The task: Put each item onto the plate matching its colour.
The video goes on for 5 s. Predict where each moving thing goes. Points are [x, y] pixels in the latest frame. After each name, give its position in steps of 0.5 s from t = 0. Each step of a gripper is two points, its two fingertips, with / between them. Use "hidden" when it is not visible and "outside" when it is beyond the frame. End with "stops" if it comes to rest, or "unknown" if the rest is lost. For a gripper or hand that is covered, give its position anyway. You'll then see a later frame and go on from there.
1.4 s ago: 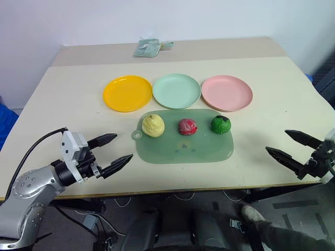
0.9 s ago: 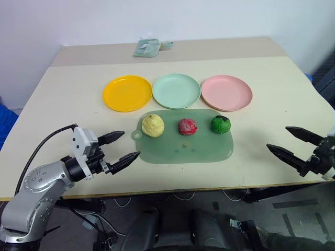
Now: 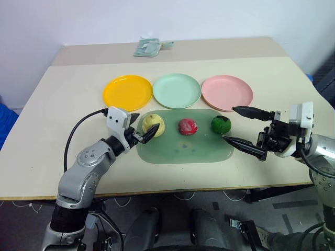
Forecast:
yellow pear: [153, 125] [154, 123] [132, 94] [132, 89] [134, 90] [135, 90] [131, 91] [129, 91] [128, 91] [126, 91] [122, 92]
red round fruit: [187, 127] [187, 127] [190, 127] [191, 127] [191, 127] [191, 127] [188, 127] [187, 127] [186, 124] [210, 80] [215, 85]
green round vegetable: [221, 124] [221, 124] [224, 125] [224, 125] [224, 125] [224, 125] hidden hidden hidden [217, 123] [214, 123]
left gripper: [140, 113]/[160, 123] [146, 113]/[164, 122] [126, 86]/[140, 90] [120, 78]/[139, 78] [129, 90]/[149, 98] [130, 122]/[142, 142] [121, 143]/[129, 169] [118, 147]/[126, 174] [120, 145]/[129, 172] [126, 136]/[138, 161] [128, 132]/[142, 157]
right gripper: [222, 136]/[232, 108] [219, 136]/[229, 109] [216, 134]/[228, 108] [215, 134]/[228, 109] [211, 133]/[224, 109] [196, 134]/[207, 110] [181, 130]/[191, 108] [177, 131]/[187, 112] [176, 128]/[183, 115] [202, 81]/[209, 72] [206, 79]/[217, 75]

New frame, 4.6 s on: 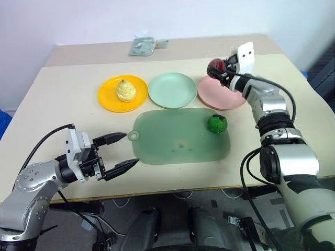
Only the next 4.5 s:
red round fruit: [217, 68] [215, 89] [214, 93] [218, 92] [219, 92] [217, 92] [218, 92] [218, 92] [218, 92] [221, 94]
green round vegetable: [217, 123] [213, 122] [213, 122] [215, 123] [215, 125] [200, 104] [177, 85] [170, 98] [174, 98] [176, 98]
left gripper: [127, 134]/[140, 159] [128, 132]/[142, 156] [135, 137]/[147, 163] [140, 135]/[150, 162] [140, 134]/[150, 161] [137, 134]/[149, 160] [128, 130]/[147, 151] [119, 128]/[140, 146] [119, 123]/[138, 140] [116, 131]/[133, 149]
right gripper: [208, 69]/[216, 61] [205, 82]/[217, 78] [201, 81]/[218, 71] [199, 118]/[212, 105] [199, 127]/[209, 117] [187, 102]/[197, 94] [165, 80]/[177, 73] [167, 92]/[184, 81] [210, 124]/[224, 107] [242, 143]/[259, 127]

